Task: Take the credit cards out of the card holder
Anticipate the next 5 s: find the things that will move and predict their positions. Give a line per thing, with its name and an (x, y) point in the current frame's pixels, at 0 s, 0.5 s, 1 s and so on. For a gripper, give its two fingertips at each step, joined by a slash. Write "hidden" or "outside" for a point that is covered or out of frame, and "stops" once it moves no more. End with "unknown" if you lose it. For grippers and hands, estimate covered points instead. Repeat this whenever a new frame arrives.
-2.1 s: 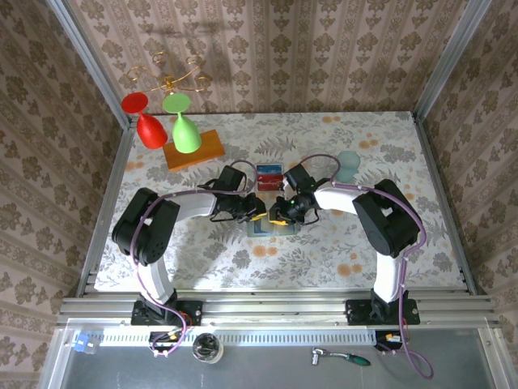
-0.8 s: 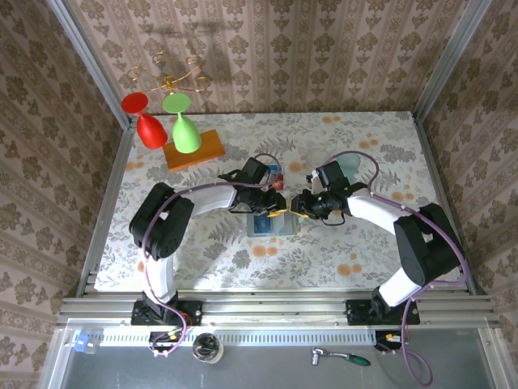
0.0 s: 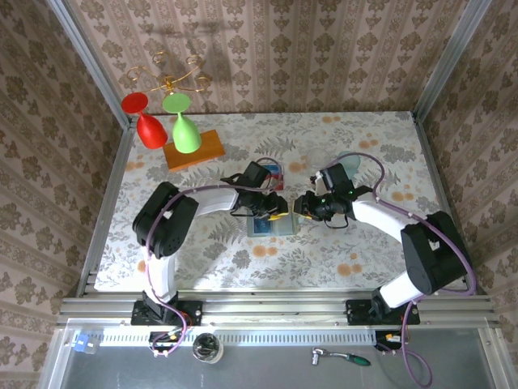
robot's left gripper: (281, 215)/(287, 212) (264, 215)/(270, 212) (251, 220)/(255, 218) stops
robot's right gripper: (294, 210)/(300, 212) (276, 212)/(282, 214) (264, 215)/(270, 217) (263, 213)/(268, 215) (264, 216)/(269, 218) stops

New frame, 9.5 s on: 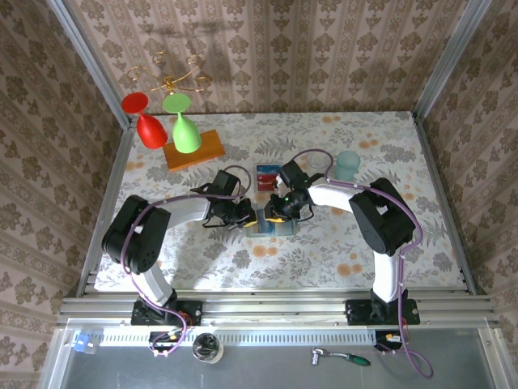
blue credit card: (266, 221) (266, 221) (266, 221) (266, 221) (266, 221) (269, 220) (275, 218) (282, 208) (286, 188) (280, 166) (272, 163)
robot's left gripper: (255, 221)/(255, 221) (256, 222)/(256, 222) (256, 222)/(256, 222) (256, 222)/(256, 222) (256, 222)/(257, 222) (256, 222)/(257, 222) (256, 222)/(257, 222) (255, 218)/(256, 218) (250, 210)/(251, 210) (241, 205)/(241, 204) (239, 202)/(240, 202)
robot's right gripper: (267, 217)/(271, 219) (270, 211)/(275, 213) (271, 215)/(277, 216) (269, 217)/(274, 219) (269, 217)/(272, 218) (272, 216)/(274, 217) (281, 211)/(281, 211) (284, 202)/(285, 202) (289, 181)/(289, 181) (281, 162)/(282, 162) (272, 156)/(272, 156)

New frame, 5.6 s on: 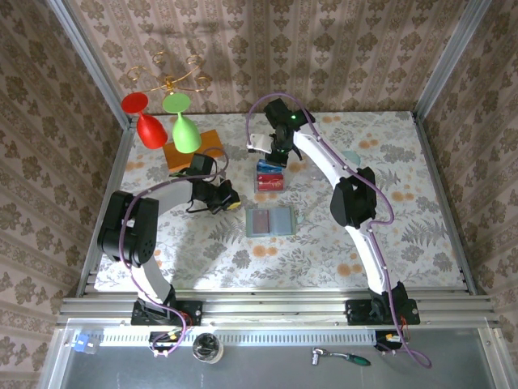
robot's left gripper: (239, 203)/(239, 202) (239, 202)/(239, 201) (243, 204)/(243, 203) (247, 214)/(247, 214) (250, 222)/(250, 221) stops
robot's right gripper: (270, 162)/(270, 161) (271, 162)/(271, 159) (274, 172)/(276, 169) (266, 196)/(269, 194) (262, 212)/(265, 212) (258, 214)/(262, 215) (256, 215)/(261, 216) (257, 218)/(263, 219) (258, 219)/(265, 220) (261, 220)/(268, 221) (266, 218)/(272, 219)

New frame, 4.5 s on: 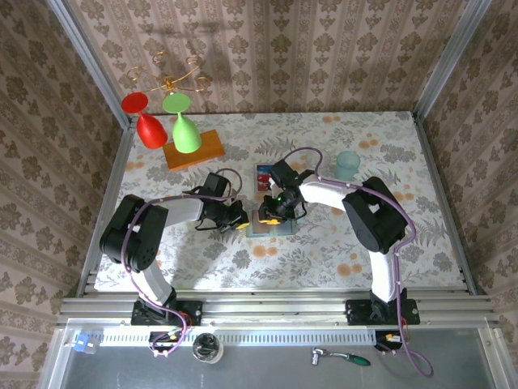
robot's left gripper: (248, 223)/(248, 223) (248, 223)/(248, 222) (249, 215)/(250, 214) (255, 214)/(259, 211) (255, 215)/(260, 212) (259, 216)/(263, 214) (263, 215)/(266, 213) (274, 210)/(279, 208) (281, 216)/(288, 212) (282, 214)/(289, 210) (265, 216)/(272, 211)
robot's right gripper: (262, 220)/(268, 221) (266, 218)/(271, 219) (267, 220)/(272, 221) (268, 220)/(272, 221) (268, 219)/(273, 221) (268, 220)/(272, 221) (270, 218)/(274, 220) (290, 207)/(295, 208) (299, 213)/(305, 214) (299, 212)/(305, 213) (282, 214)/(288, 216)

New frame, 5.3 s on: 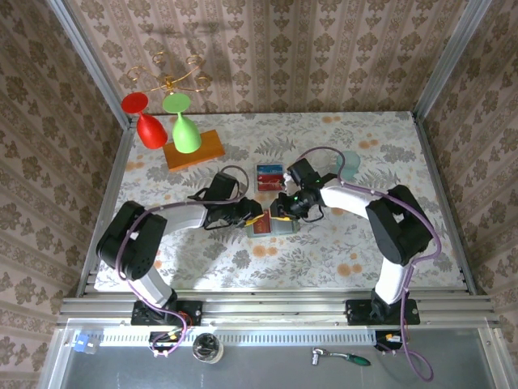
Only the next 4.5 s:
robot's left gripper: (257, 218)/(263, 214) (252, 219)/(253, 218) (250, 220)/(251, 220) (251, 220)/(251, 220) stops

